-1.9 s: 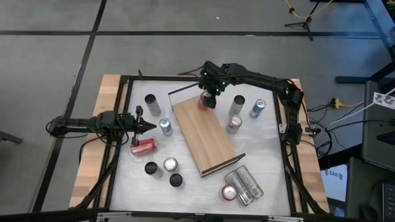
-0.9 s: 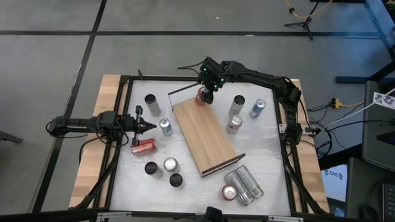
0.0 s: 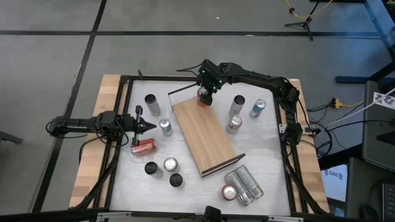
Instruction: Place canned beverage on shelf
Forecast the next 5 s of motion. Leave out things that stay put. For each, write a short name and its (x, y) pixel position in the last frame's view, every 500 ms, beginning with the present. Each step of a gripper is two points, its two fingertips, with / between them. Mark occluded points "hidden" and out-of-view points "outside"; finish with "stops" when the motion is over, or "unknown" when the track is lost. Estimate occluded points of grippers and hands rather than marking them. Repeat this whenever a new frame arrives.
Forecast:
robot's left gripper: (157, 127)/(157, 127) (157, 127)/(157, 127) (157, 127)/(157, 127) (157, 127)/(157, 127) (152, 122)/(152, 122) (144, 113)/(143, 118) (154, 102)/(154, 109) (169, 103)/(170, 109) (170, 101)/(170, 109) (165, 104)/(168, 118) (148, 122)/(153, 135)
robot's right gripper: (200, 100)/(204, 90) (201, 100)/(205, 90) (201, 100)/(206, 90) (204, 94)/(208, 84) (210, 98)/(213, 86) (222, 122)/(222, 106) (235, 127)/(236, 110) (238, 132)/(238, 117) stops

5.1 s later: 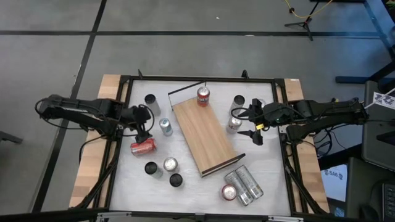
red beverage can: (143, 147) (143, 147) (143, 147) (143, 147) (144, 148) (146, 150) (155, 146) (179, 129) (198, 132) (207, 136) (210, 135)
robot's left gripper: (147, 124)/(152, 137) (147, 131)/(153, 144) (145, 139)/(149, 151) (144, 140)/(150, 152) (143, 144)/(149, 154) (148, 148)/(151, 156) (158, 142)/(162, 150) (182, 120)/(187, 130) (204, 126)/(208, 137) (215, 131)/(219, 142) (217, 127)/(221, 138)
robot's right gripper: (237, 132)/(238, 117) (237, 132)/(238, 117) (237, 132)/(238, 117) (237, 132)/(238, 117) (237, 132)/(238, 117) (237, 132)/(238, 117) (237, 132)/(238, 117) (235, 132)/(236, 116) (228, 131)/(229, 116) (222, 134)/(222, 119) (222, 134)/(222, 118)

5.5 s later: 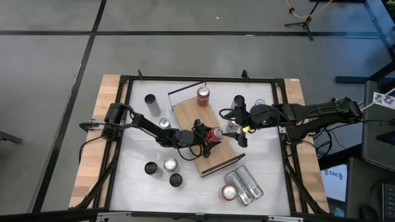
robot's right gripper: (222, 134)/(222, 118) (222, 135)/(223, 120) (217, 141)/(217, 126) (216, 141)/(216, 126) (218, 138)/(218, 124) (217, 138)/(216, 124) (216, 142)/(215, 129) (216, 141)/(215, 130) (216, 142)/(215, 130) (218, 141)/(217, 130) (223, 141)/(222, 129)

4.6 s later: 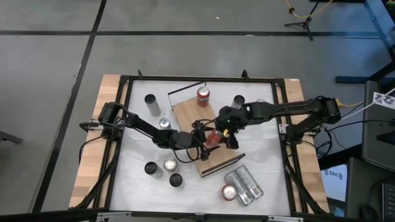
red beverage can: (215, 138) (220, 137) (222, 138) stops
robot's left gripper: (216, 131)/(220, 147) (211, 129)/(214, 145) (200, 128)/(202, 146) (194, 127)/(197, 145) (191, 130)/(192, 149) stops
robot's right gripper: (219, 141)/(218, 129) (224, 141)/(223, 129) (226, 142)/(225, 130) (225, 142)/(224, 130) (225, 142)/(224, 130) (226, 145)/(224, 130) (225, 144)/(223, 129) (224, 140)/(218, 124) (227, 139)/(216, 126) (232, 143)/(219, 132) (230, 142)/(217, 131)

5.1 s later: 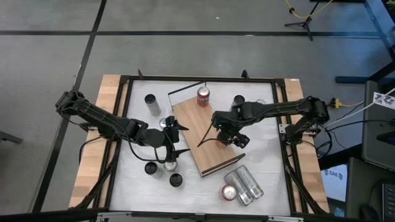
robot's right gripper: (230, 143)/(218, 131) (229, 143)/(218, 131) (228, 143)/(219, 130) (222, 144)/(222, 129) (218, 142)/(225, 130) (221, 145)/(223, 130) (226, 145)/(218, 130) (227, 144)/(217, 131) (225, 143)/(218, 133) (221, 141)/(221, 129) (219, 140)/(222, 128)

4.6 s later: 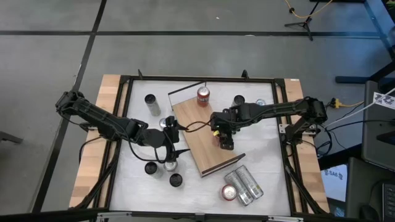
robot's right gripper: (220, 140)/(222, 128) (219, 140)/(221, 128) (219, 141)/(221, 129) (219, 142)/(221, 130) (219, 144)/(222, 129) (222, 143)/(220, 128) (225, 141)/(216, 128) (226, 143)/(214, 133) stops

